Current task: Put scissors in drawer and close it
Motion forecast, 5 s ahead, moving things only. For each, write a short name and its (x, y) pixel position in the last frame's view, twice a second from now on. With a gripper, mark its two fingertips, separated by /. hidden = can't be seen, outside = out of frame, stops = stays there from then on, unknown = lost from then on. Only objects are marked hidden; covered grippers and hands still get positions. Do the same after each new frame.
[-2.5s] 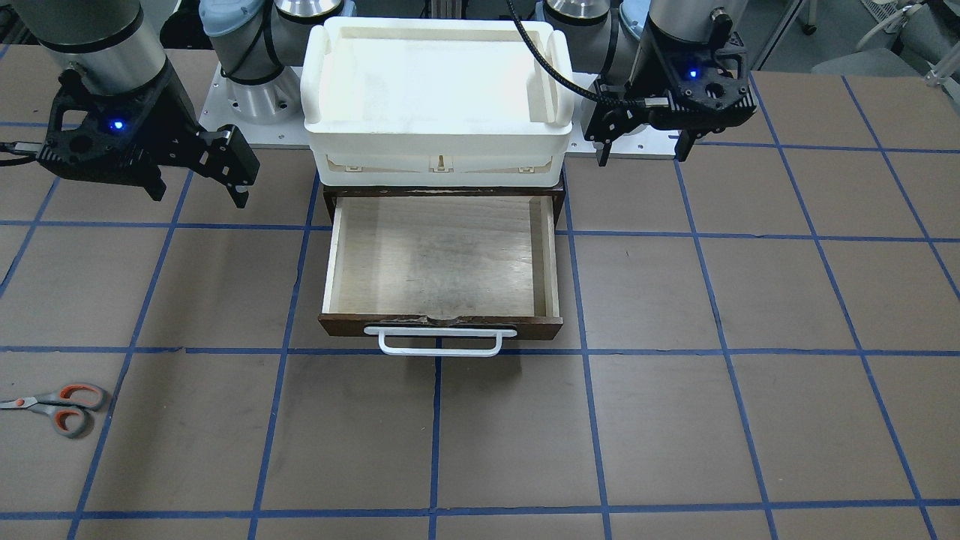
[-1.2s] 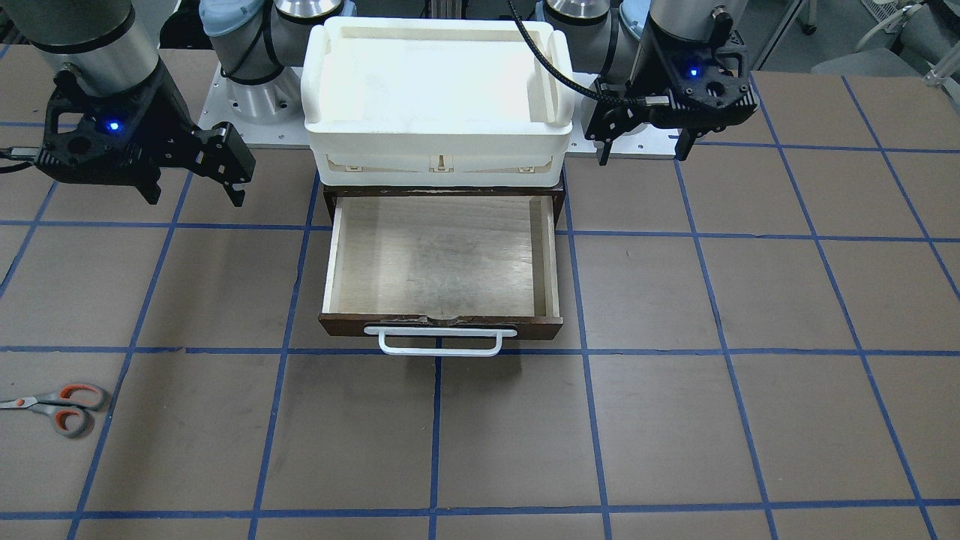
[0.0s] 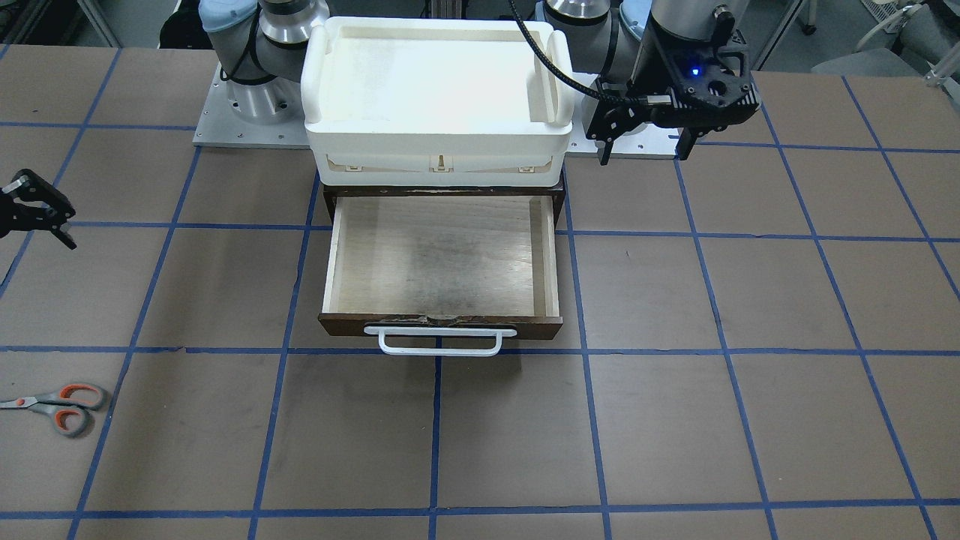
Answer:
robot's right gripper: (56, 253)/outside (13, 303)/outside (1, 345)/outside (17, 364)/outside (18, 379)/outside (28, 382)/(2, 437) (31, 383)/(7, 437) (31, 380)/(9, 433) (31, 380)/(11, 429) (26, 386)/(13, 417) (9, 389)/(1, 409)

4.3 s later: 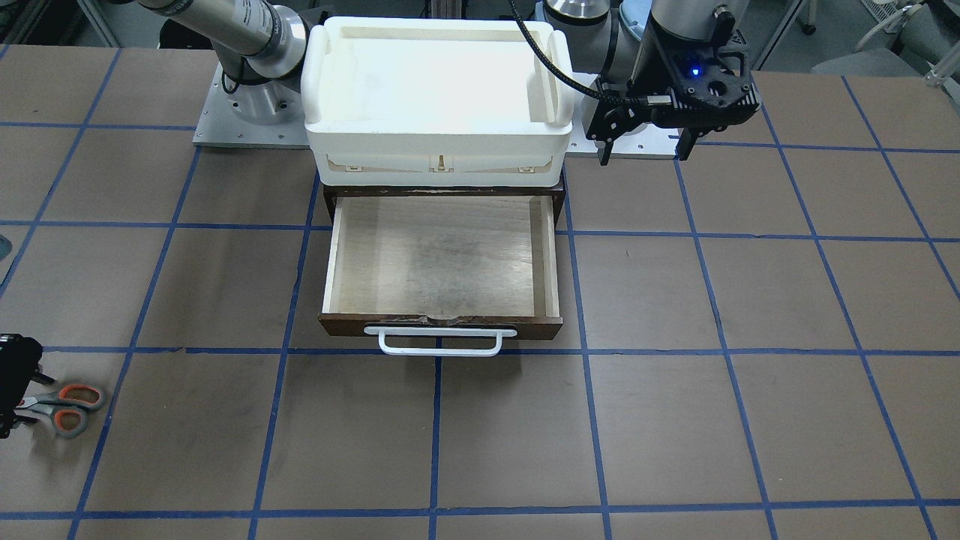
scissors with orange and gray handles: (41, 408) (39, 401) (22, 393) (94, 365) (191, 330) (279, 302) (344, 289) (410, 275) (459, 266) (459, 268) (458, 275)
robot's right gripper: (30, 384)/(13, 424) (18, 390)/(11, 409) outside (36, 358)/(28, 379) (168, 325)/(163, 346) (296, 292)/(292, 312) (388, 270)/(385, 288) (432, 262)/(430, 279) (445, 260)/(443, 276) (444, 254)/(441, 282) (423, 241)/(399, 292)

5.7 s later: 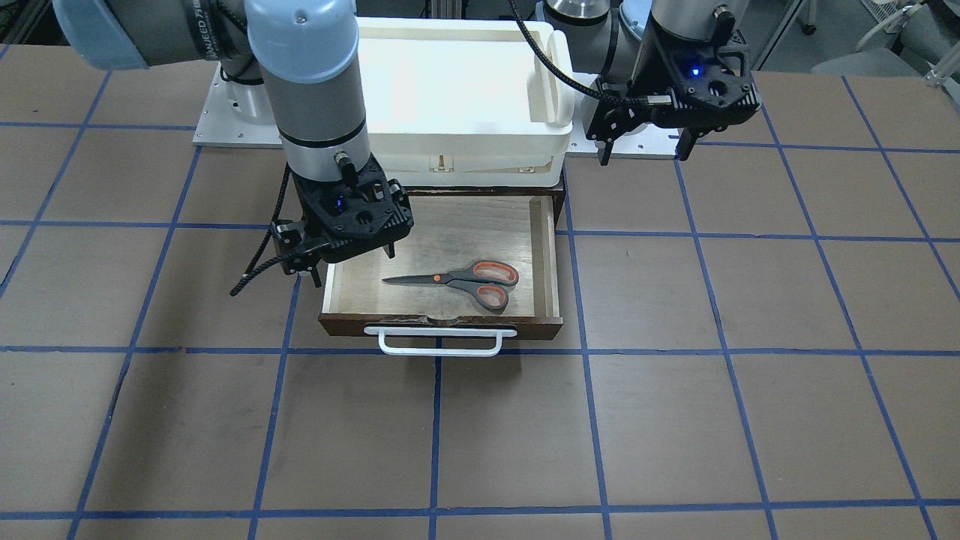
robot's left gripper: (672, 165)/(600, 169) (672, 165)/(600, 169) (672, 165)/(600, 169) (672, 165)/(600, 170) (665, 216)/(594, 222) (625, 292)/(549, 299) (550, 374)/(477, 378) (500, 406)/(432, 406) (483, 398)/(419, 395) (483, 368)/(419, 364) (476, 316)/(412, 314)
robot's right gripper: (380, 263)/(313, 289) (305, 253)/(225, 261) (277, 238)/(196, 234) (274, 226)/(191, 223) (276, 219)/(194, 215) stops

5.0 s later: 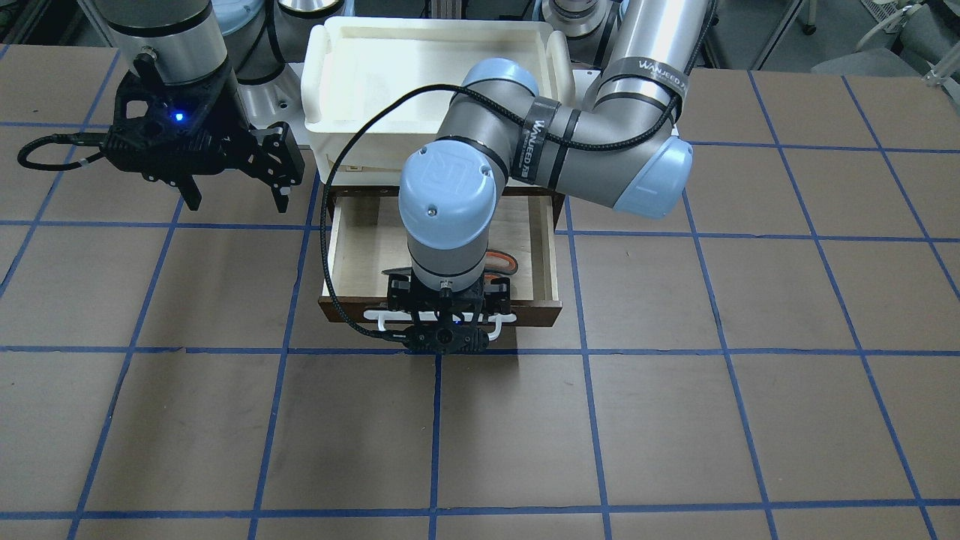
wooden drawer with white handle: (441, 258) (442, 242) (443, 227) (444, 217) stops
robot's left gripper: (476, 318)/(412, 316) (475, 277)/(414, 275) (480, 250)/(421, 248) (484, 226)/(427, 225) (486, 218)/(429, 217) (509, 224)/(442, 223) (605, 189)/(530, 188) (659, 185)/(585, 186) (671, 190)/(595, 192) (672, 182)/(597, 185) (674, 179)/(598, 182)

